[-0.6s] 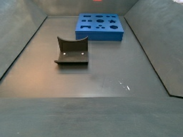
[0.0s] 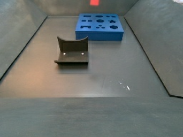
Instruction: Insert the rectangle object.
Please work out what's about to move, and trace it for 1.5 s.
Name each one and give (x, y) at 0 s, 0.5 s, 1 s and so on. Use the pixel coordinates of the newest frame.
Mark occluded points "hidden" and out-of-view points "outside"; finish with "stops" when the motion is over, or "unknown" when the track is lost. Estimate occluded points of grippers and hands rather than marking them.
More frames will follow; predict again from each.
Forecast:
red rectangular peg: (95, 3) (91, 8) (89, 8) (86, 8)

